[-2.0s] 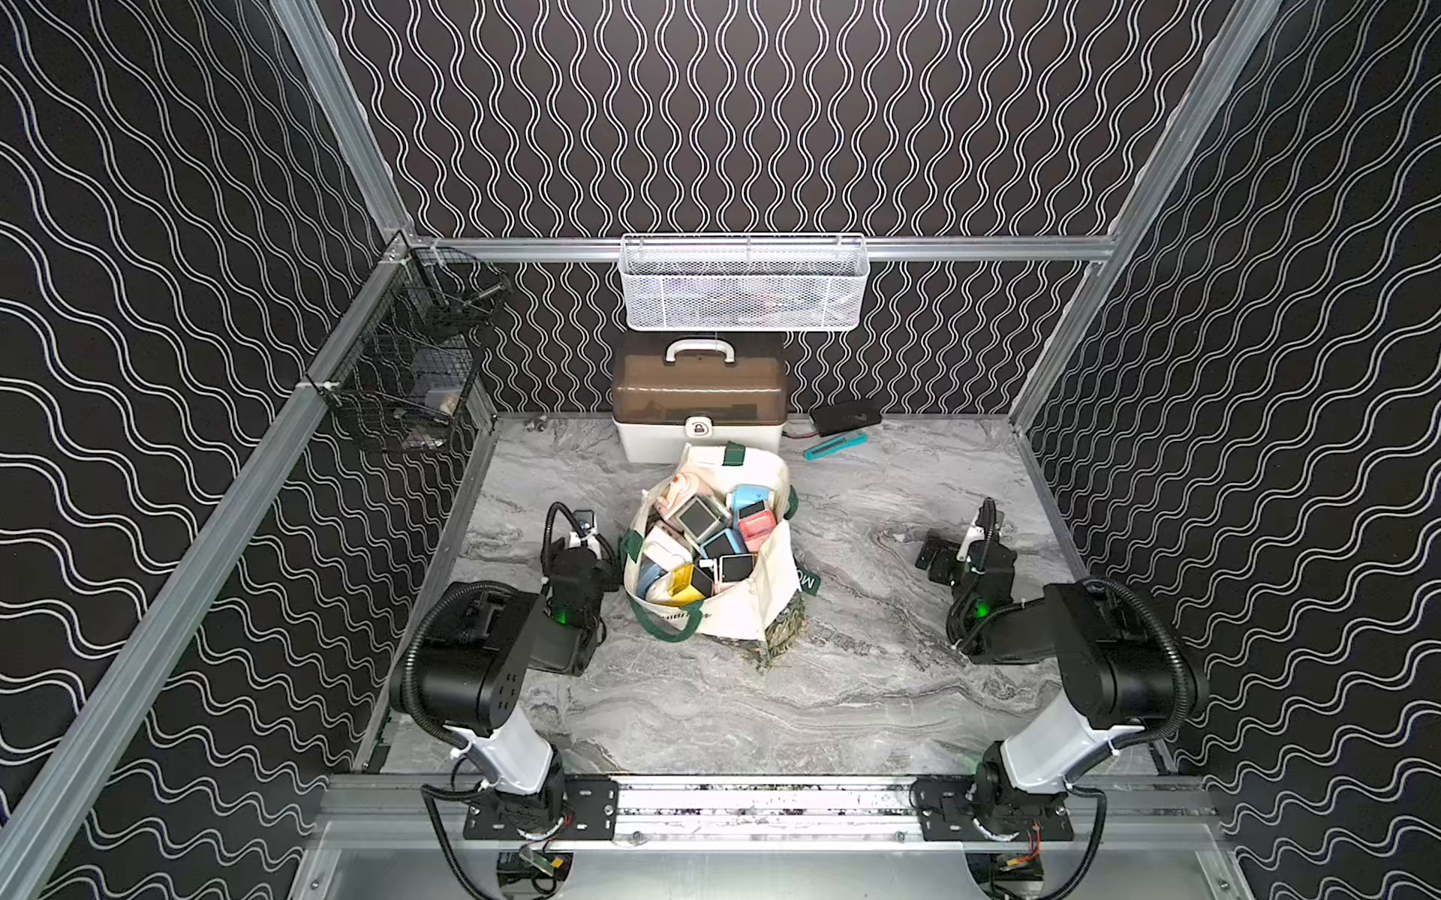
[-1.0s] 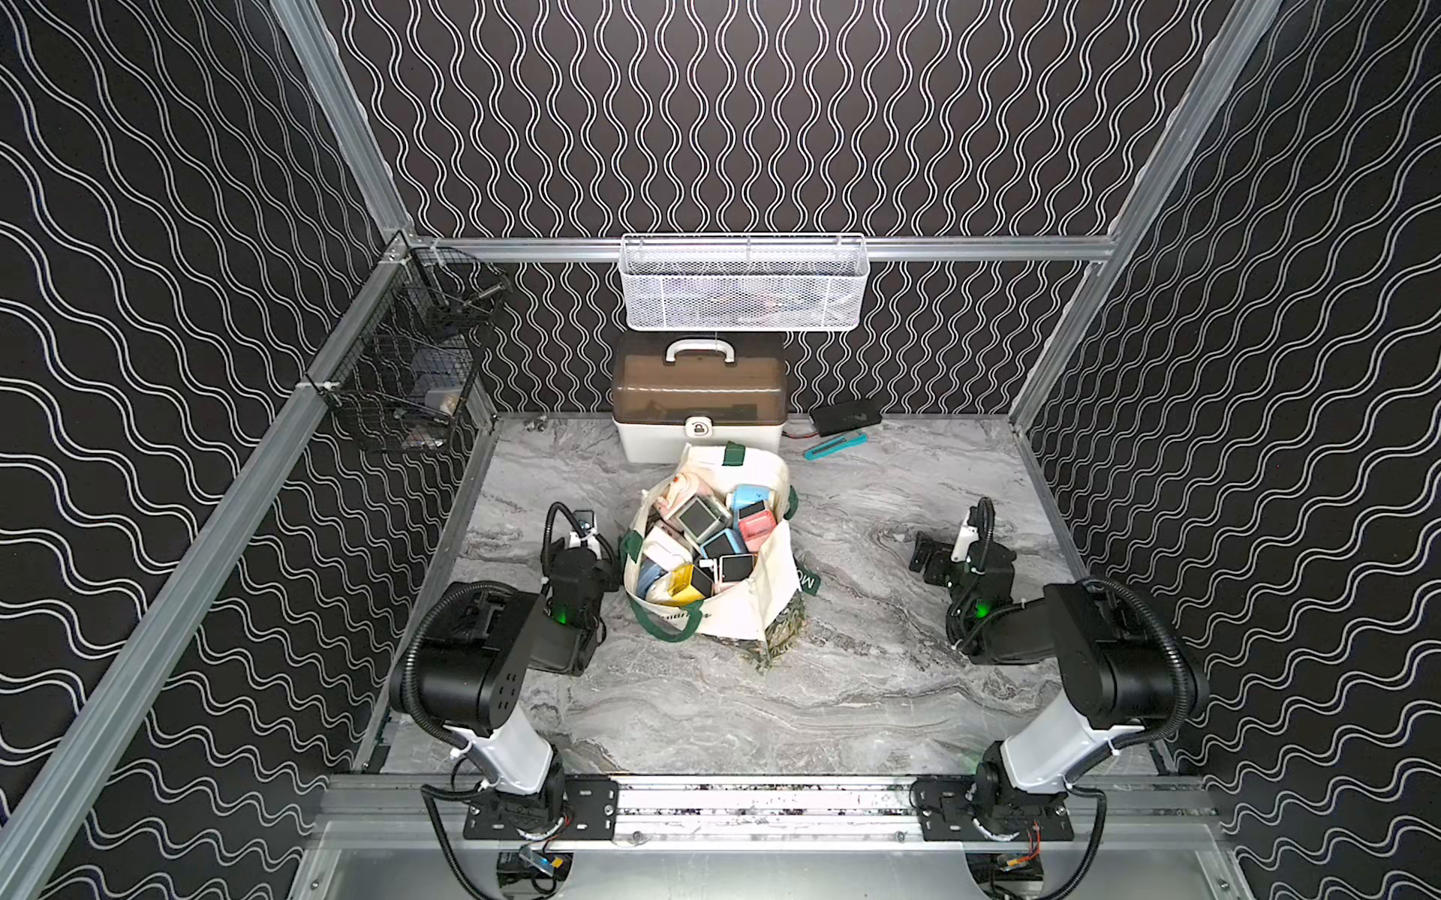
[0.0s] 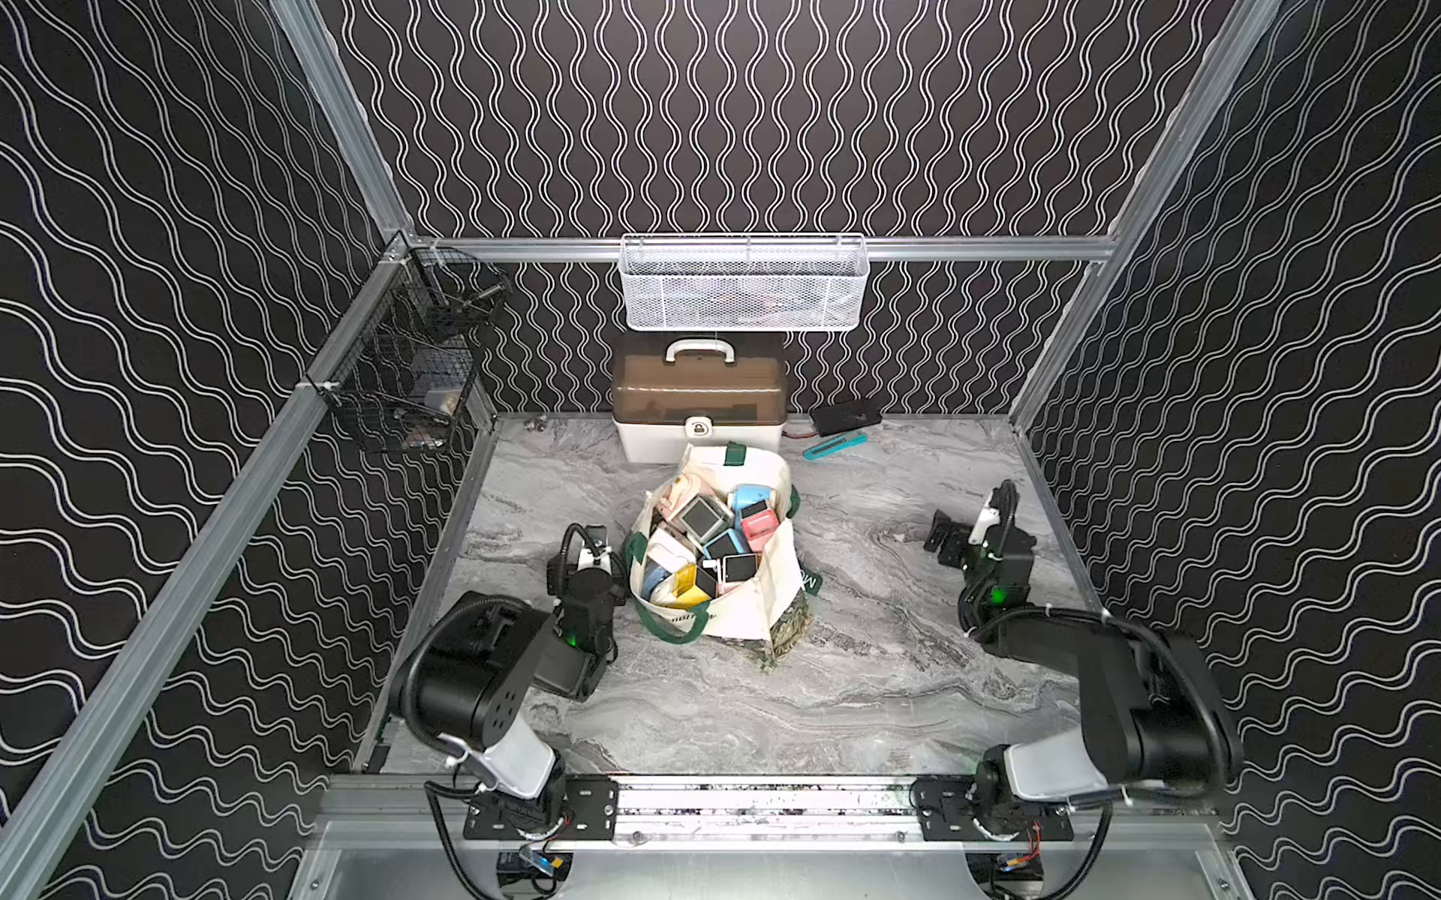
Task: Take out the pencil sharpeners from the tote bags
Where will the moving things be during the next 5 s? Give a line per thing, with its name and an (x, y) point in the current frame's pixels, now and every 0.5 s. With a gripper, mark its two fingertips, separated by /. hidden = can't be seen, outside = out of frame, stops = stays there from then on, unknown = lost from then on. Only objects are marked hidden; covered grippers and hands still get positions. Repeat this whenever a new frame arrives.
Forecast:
cream tote bag with green straps: (720, 553) (729, 551) (729, 551) (729, 551) (730, 554) (732, 558) (736, 566) (726, 573) (709, 594) (683, 613) (685, 619)
green pencil sharpener: (702, 520) (712, 520) (712, 520) (712, 520) (709, 523) (705, 528) (709, 533) (707, 537) (705, 551) (688, 562) (692, 569)
cream pencil sharpener: (671, 549) (680, 551) (680, 551) (680, 551) (678, 553) (676, 555) (677, 558) (676, 558) (662, 562) (646, 567) (650, 571)
pink pencil sharpener: (761, 526) (770, 524) (770, 524) (770, 524) (770, 531) (770, 539) (772, 550) (764, 563) (741, 596) (718, 621) (727, 625)
yellow pencil sharpener: (680, 585) (694, 587) (694, 587) (694, 587) (690, 590) (685, 594) (684, 598) (675, 598) (651, 601) (623, 606) (622, 613)
light blue pencil sharpener: (752, 500) (759, 497) (759, 497) (759, 497) (759, 502) (759, 508) (765, 518) (764, 528) (754, 560) (737, 585) (748, 593)
robot's left gripper: (566, 552)/(622, 551) (536, 513)/(593, 491) (583, 529)/(633, 510) (595, 563)/(644, 548) (594, 574)/(644, 561) (597, 583)/(646, 571) (613, 602)/(656, 589) (646, 596)/(647, 596) (621, 576)/(622, 575) (600, 573)/(601, 572) (606, 576)/(607, 576)
robot's right gripper: (938, 514)/(993, 528) (967, 471)/(1012, 505) (885, 453)/(924, 472) (780, 452)/(818, 456) (769, 485)/(793, 488) (781, 499)/(783, 500) (792, 521)/(794, 521) (780, 535)/(782, 535) (758, 591)/(761, 590) (721, 636)/(724, 634) (732, 617)/(769, 598)

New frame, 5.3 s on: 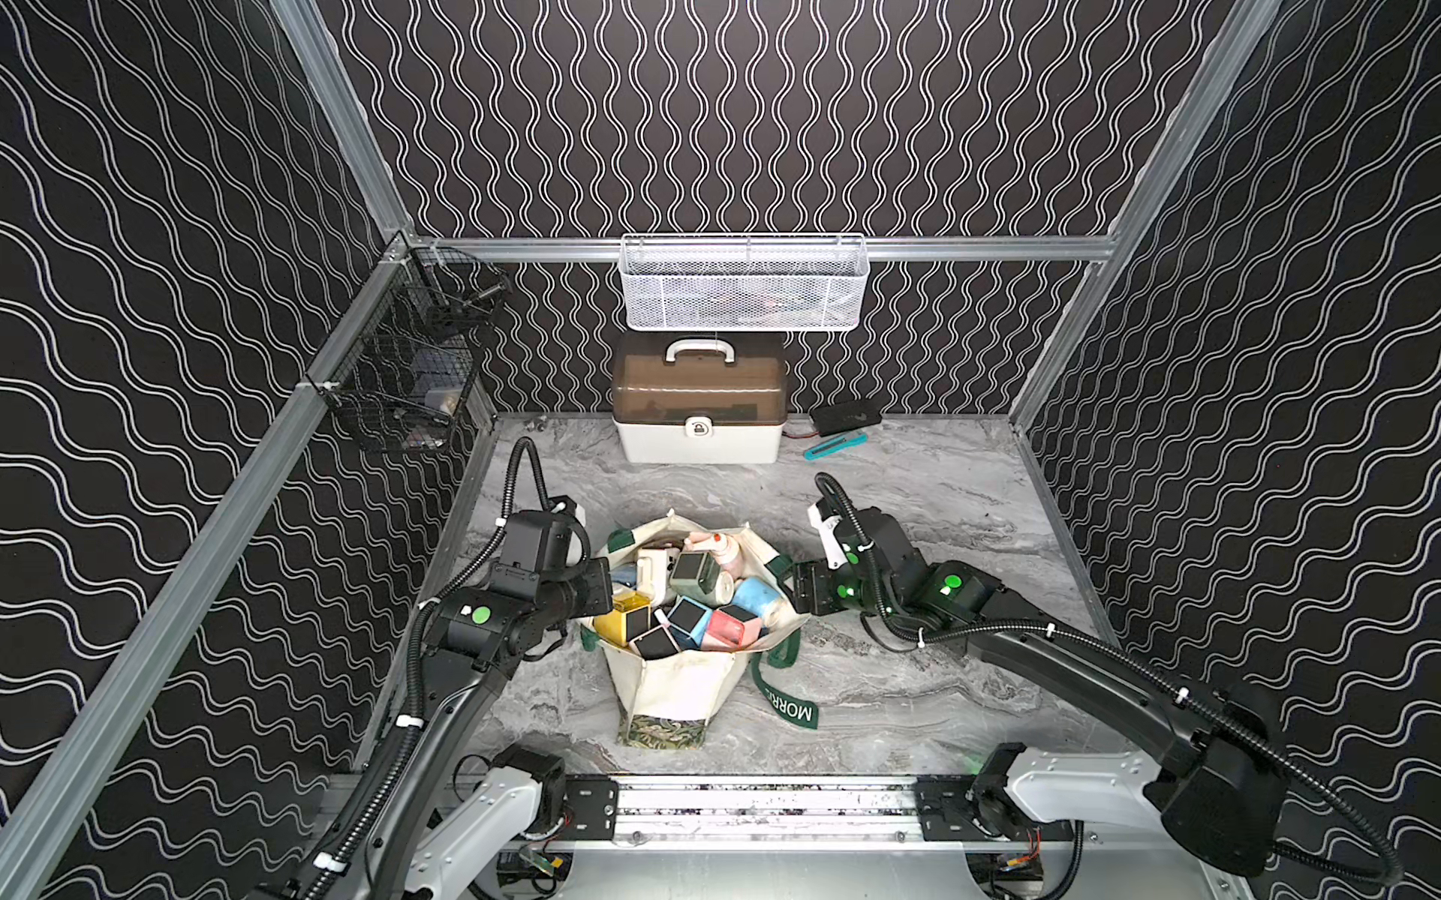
cream tote bag with green straps: (687, 623) (685, 621) (661, 598) stops
green pencil sharpener: (694, 574) (690, 572) (684, 555) (686, 557) (692, 558) (691, 555) (689, 551) (691, 550) (713, 541) (773, 501) (817, 484)
cream pencil sharpener: (653, 574) (649, 572) (645, 544) (648, 541) (652, 547) stops
pink pencil sharpener: (732, 628) (728, 628) (693, 628) stops
yellow pencil sharpener: (622, 617) (620, 611) (616, 576) (611, 572) (613, 582) stops
light blue pencil sharpener: (754, 598) (747, 604) (713, 600) stops
robot's left gripper: (606, 576)/(607, 576) (604, 574)/(605, 574) (615, 520)/(616, 520) (617, 518)/(618, 518) (613, 531)/(614, 531) (608, 533)/(609, 533) stops
robot's right gripper: (775, 581)/(815, 573) (780, 618)/(782, 617) (727, 631)/(729, 631) (712, 615)/(740, 602) (712, 582)/(747, 554) (688, 581)/(727, 549) (673, 579)/(705, 552) (676, 574)/(699, 554) (688, 582)/(710, 558) (753, 517)/(779, 499) (808, 481)/(838, 481)

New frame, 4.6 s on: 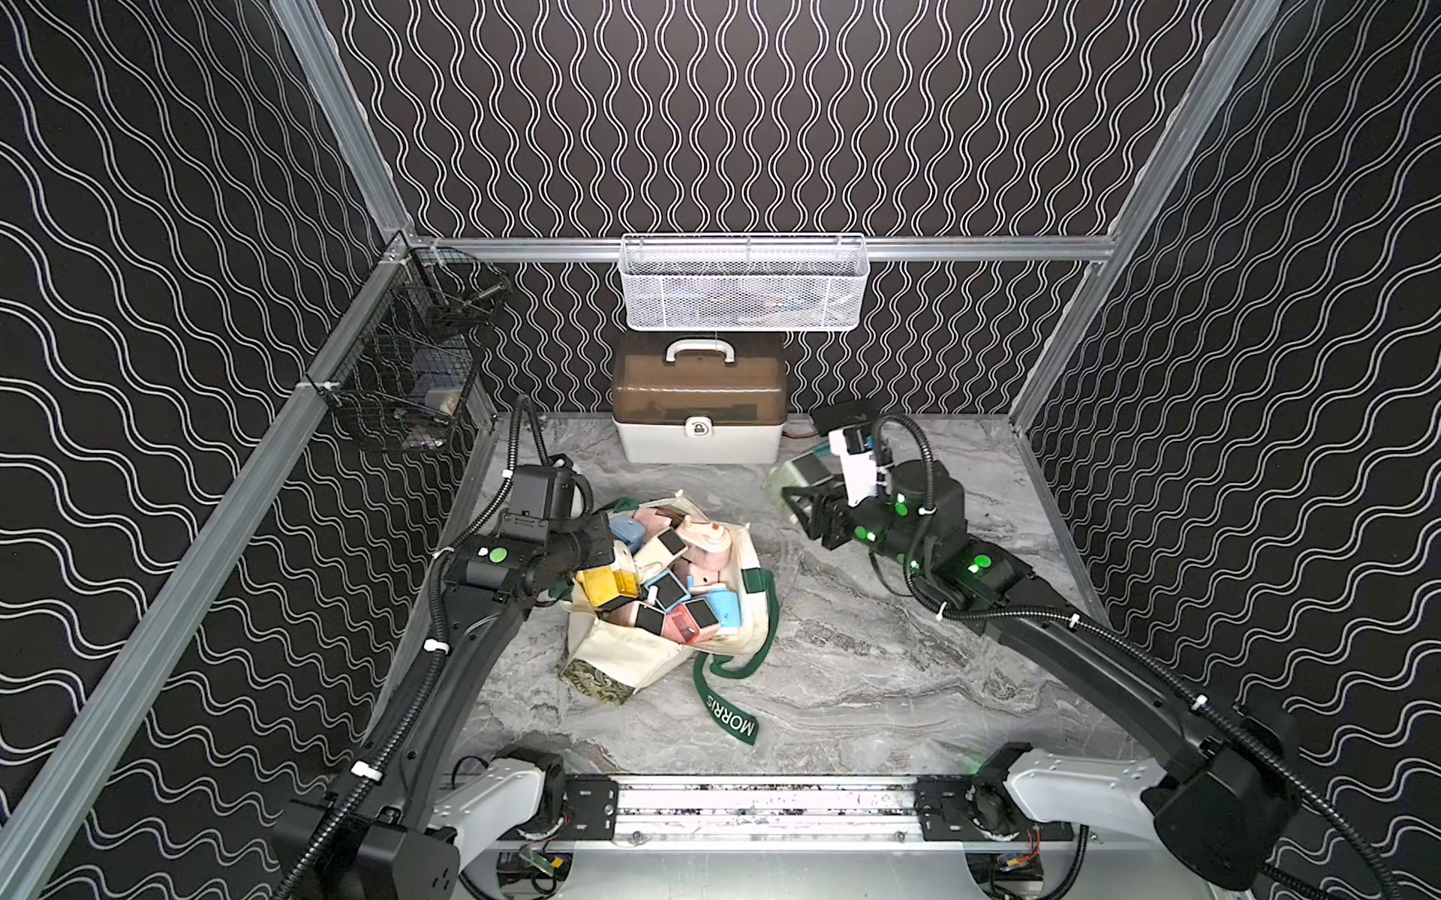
robot's right gripper: (781, 493)/(809, 481) (802, 483)/(831, 483) (784, 485)/(811, 484) (775, 480)/(800, 478) (768, 494)/(802, 491) (772, 473)/(815, 473) (729, 488)/(770, 476) (667, 564)/(702, 538) (644, 549)/(688, 547) (641, 536)/(685, 545) (645, 554)/(682, 551)

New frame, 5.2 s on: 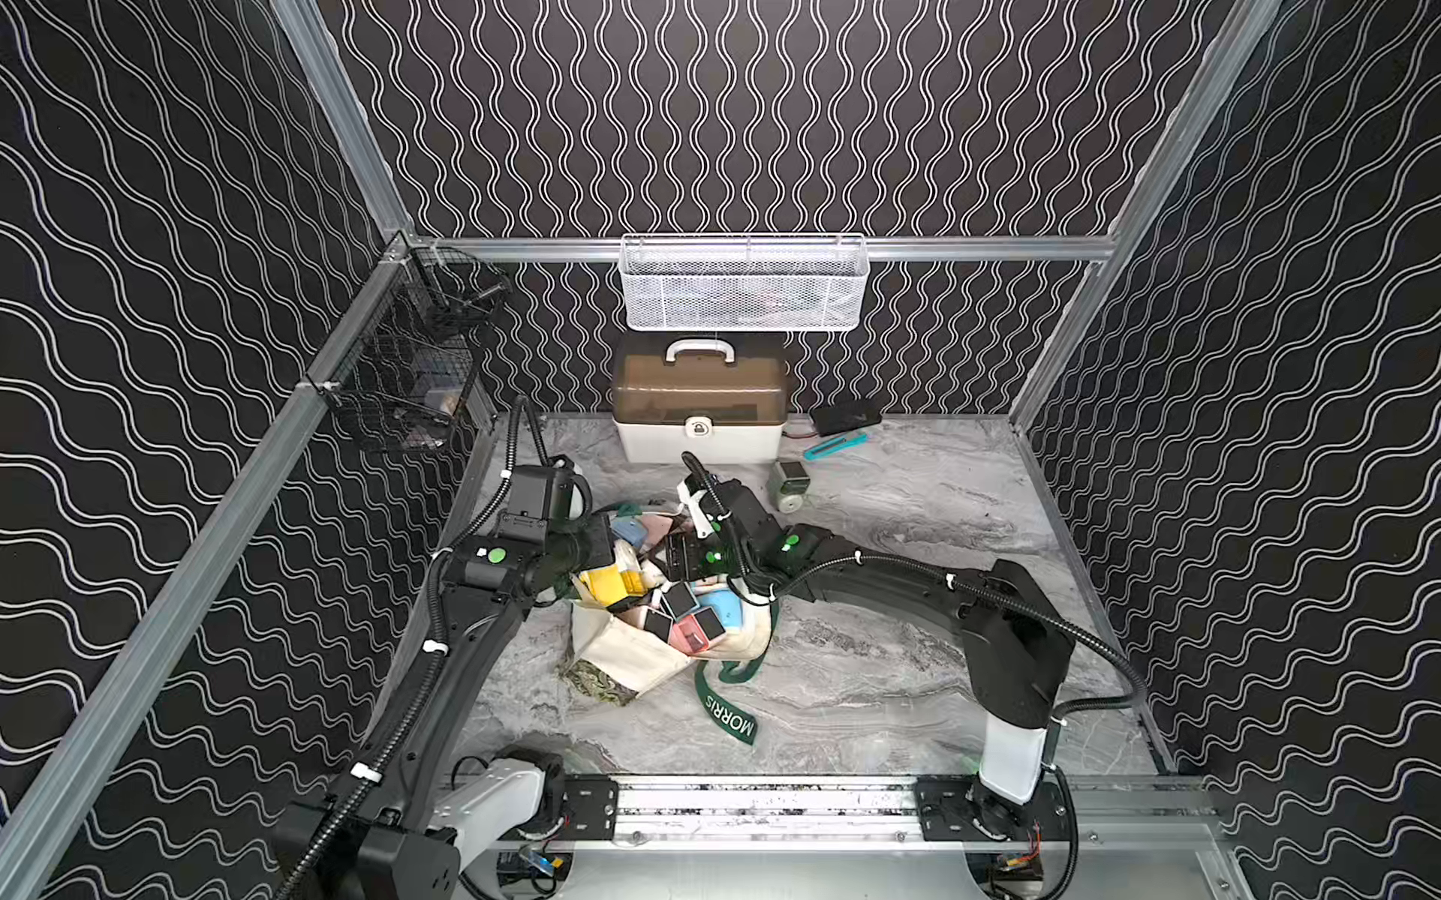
cream pencil sharpener: (664, 562) (676, 565) (691, 565) (752, 536) (813, 507) (860, 484) (848, 485) (835, 481) (823, 494) (813, 501) (819, 519)
robot's right gripper: (649, 557)/(685, 548) (660, 560)/(695, 545) (673, 562)/(707, 545) (702, 554)/(736, 534) (806, 479)/(845, 480) (849, 477)/(889, 482) (835, 480)/(869, 481) (822, 478)/(854, 476) (806, 490)/(835, 486) (796, 496)/(824, 492) (802, 474)/(840, 472)

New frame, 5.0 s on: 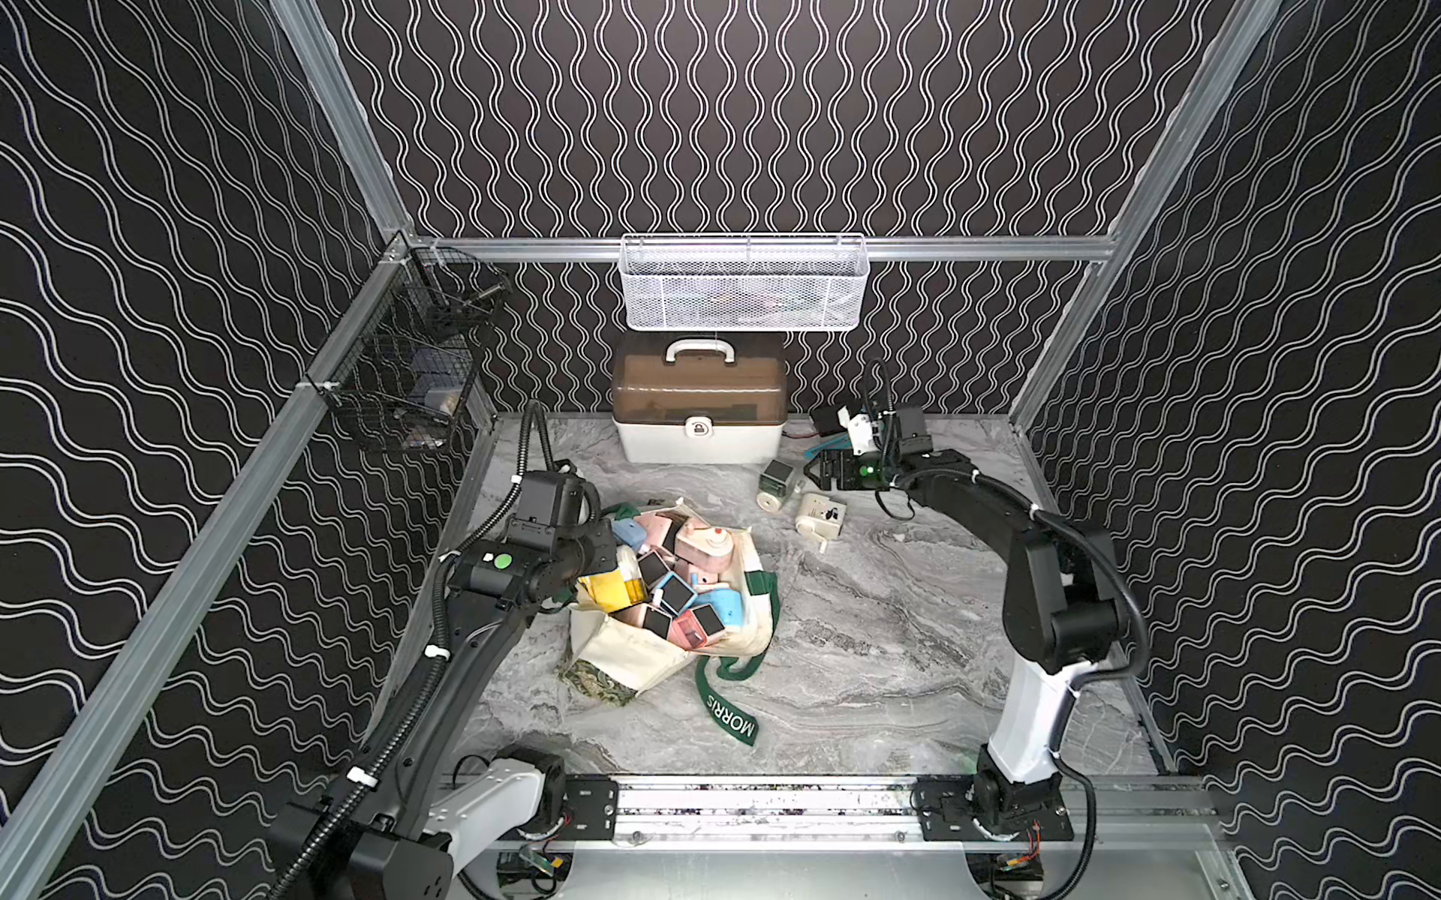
pink pencil sharpener: (696, 625) (694, 624) (694, 623) (694, 623) (694, 623) (685, 629) (658, 649) (646, 659) (644, 657) (656, 651) (674, 641)
light blue pencil sharpener: (720, 607) (720, 607) (720, 607) (720, 607) (720, 607) (716, 616) (702, 639) hidden hidden hidden hidden
robot's left gripper: (600, 540)/(601, 540) (598, 542)/(599, 542) (596, 541)/(597, 541) (596, 542)/(597, 541) (595, 541)/(596, 541) (596, 541)/(597, 541) (619, 519)/(619, 518) stops
robot's right gripper: (804, 471)/(842, 469) (765, 486)/(800, 483) (691, 574)/(721, 557) (687, 586)/(719, 566) (680, 595)/(714, 571) (660, 615)/(694, 584) (623, 667)/(652, 628) (631, 652)/(663, 609) (633, 668)/(669, 634) (641, 672)/(665, 650) (657, 665)/(680, 636)

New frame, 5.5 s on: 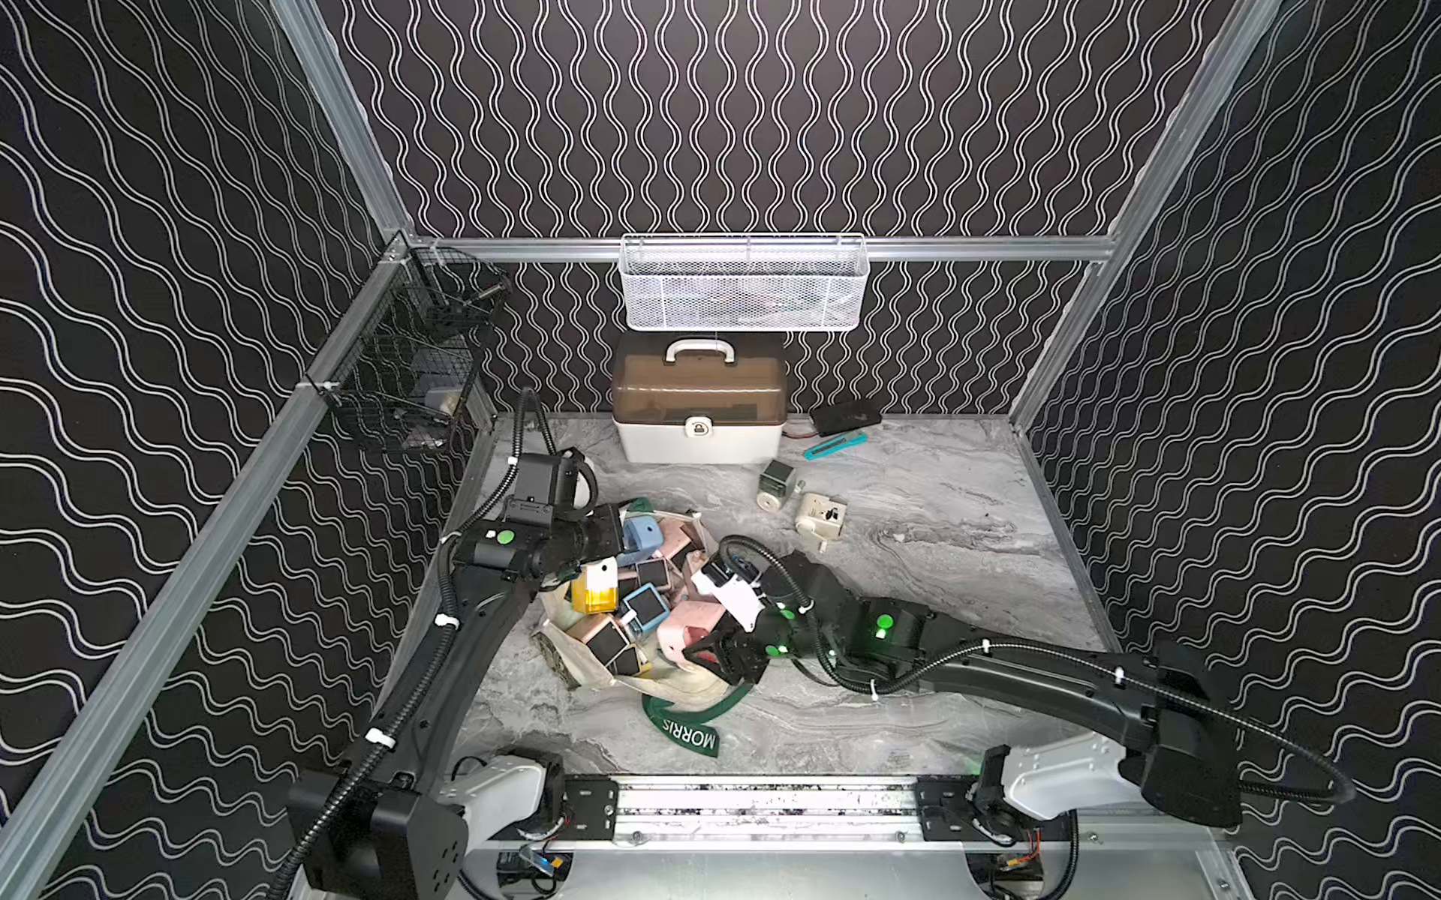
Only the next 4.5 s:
cream tote bag with green straps: (644, 610) (651, 607) (676, 592) stops
pink pencil sharpener: (691, 632) (763, 558) (795, 533) (828, 523) (860, 513) (867, 502) (862, 504) hidden (862, 504) (862, 504)
light blue pencil sharpener: hidden (684, 634) (720, 607) stops
robot's right gripper: (685, 652)/(706, 619) (753, 571)/(780, 553) (783, 540)/(813, 534) (853, 513)/(889, 521) (874, 510)/(907, 522) (854, 500)/(886, 508) (836, 502)/(880, 513) (774, 514)/(814, 513) (747, 558)/(776, 549) (738, 565)/(742, 563)

